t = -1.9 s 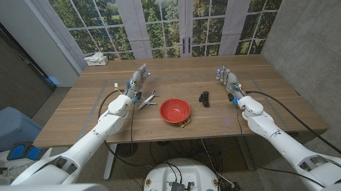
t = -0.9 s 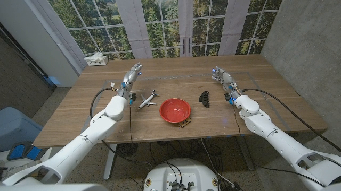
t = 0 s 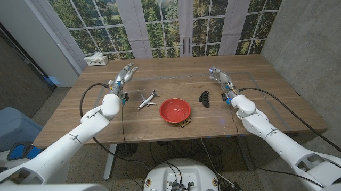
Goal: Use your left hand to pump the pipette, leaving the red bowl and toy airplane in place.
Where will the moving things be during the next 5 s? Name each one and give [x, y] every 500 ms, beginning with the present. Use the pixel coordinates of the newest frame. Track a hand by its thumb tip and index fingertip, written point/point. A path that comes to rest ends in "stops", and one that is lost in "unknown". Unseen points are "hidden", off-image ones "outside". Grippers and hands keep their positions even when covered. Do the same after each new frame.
left robot hand: [137, 67]/[133, 63] [135, 68]/[129, 64] [133, 71]/[127, 65] [131, 74]/[125, 68] [129, 78]/[123, 71] [126, 81]/[122, 74] [124, 83]/[120, 76] [126, 84]/[120, 78] [125, 86]/[120, 80] [122, 89]/[118, 83] [122, 91]/[118, 85]
right robot hand: [213, 67]/[210, 71] [211, 67]/[209, 71] [209, 67]/[207, 71] [209, 68]/[207, 71] stops

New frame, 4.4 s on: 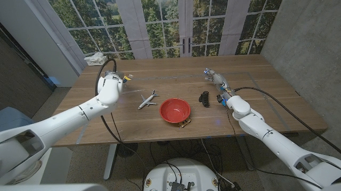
clear plastic pipette: [132, 91] [132, 91] [132, 91] [132, 91] [132, 91] [132, 91] [132, 91] [133, 91] [133, 90] [133, 87] [134, 84]
left robot hand: [123, 89]/[118, 83] [122, 90]/[118, 85] [121, 92]/[117, 86] [120, 93]/[118, 88] [121, 93]/[119, 89] [122, 93]/[121, 91] [122, 93]/[122, 91] [123, 93]/[123, 91] [123, 92]/[123, 89] [124, 89]/[124, 86] [124, 84]/[125, 82]

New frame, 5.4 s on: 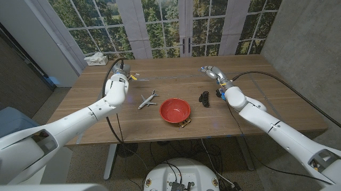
clear plastic pipette: [135, 80] [137, 76] [140, 74] [143, 71] [147, 69] [151, 68] [155, 67] [159, 67] [162, 67] [163, 66] [165, 66]
left robot hand: [125, 81]/[126, 78] [127, 76]/[128, 74] [129, 73]/[131, 71] [133, 71]/[135, 68] [137, 69]/[139, 66] [141, 67]/[143, 65] [145, 66]/[147, 64] [149, 65]/[151, 63] [152, 65]/[154, 62] [153, 64]/[155, 62] [155, 64]/[157, 61]
right robot hand: [206, 71]/[201, 68] [202, 69]/[198, 67] [199, 68]/[196, 65] [194, 67]/[193, 63] [190, 65]/[190, 60] [188, 65]/[189, 59] [188, 65]/[188, 59] [185, 66]/[186, 59] [181, 66]/[183, 60] [178, 66]/[180, 59] [175, 66]/[176, 59]

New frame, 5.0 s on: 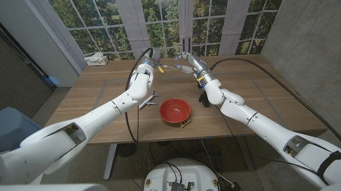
clear plastic pipette: [165, 66] [167, 65] [168, 65] [170, 65] [171, 65] stops
left robot hand: [155, 64]/[157, 61] [157, 63]/[159, 60] [159, 63]/[160, 60] [160, 62]/[162, 60] [162, 62]/[163, 59] [163, 61]/[164, 58] stops

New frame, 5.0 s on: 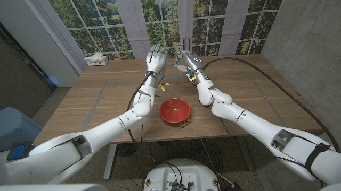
clear plastic pipette: [173, 64] [173, 64] [173, 63] [173, 62] [173, 62] [173, 61] [175, 60] [176, 59] [177, 58] stops
left robot hand: [164, 59]/[166, 56] [164, 59]/[165, 56] [164, 58]/[165, 55] [164, 59]/[165, 54] [165, 59]/[165, 52] [166, 59]/[166, 50] [167, 58]/[165, 48] [168, 55]/[161, 44] [165, 52]/[158, 44] [162, 49]/[157, 45] [161, 47]/[158, 48]
right robot hand: [173, 65]/[175, 63] [173, 65]/[174, 63] [173, 64]/[174, 62] [173, 64]/[174, 62] [173, 64]/[174, 61] [174, 64]/[175, 61] [176, 63]/[177, 61] [177, 62]/[178, 60] [178, 61]/[179, 59] stops

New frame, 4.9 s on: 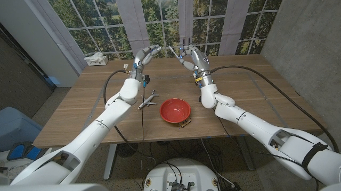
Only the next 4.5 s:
left robot hand: [161, 48]/[158, 46] [162, 46]/[159, 53] [164, 46]/[163, 54] [166, 46]/[166, 53] [168, 46]/[169, 53] [169, 46]/[170, 52] stops
right robot hand: [180, 59]/[181, 57] [179, 59]/[180, 57] [178, 60]/[179, 57] [177, 60]/[178, 57] [177, 60]/[178, 57] [178, 60]/[178, 56] [178, 59]/[179, 55] [180, 59]/[181, 52] [184, 54]/[186, 50] [189, 50]/[190, 49]

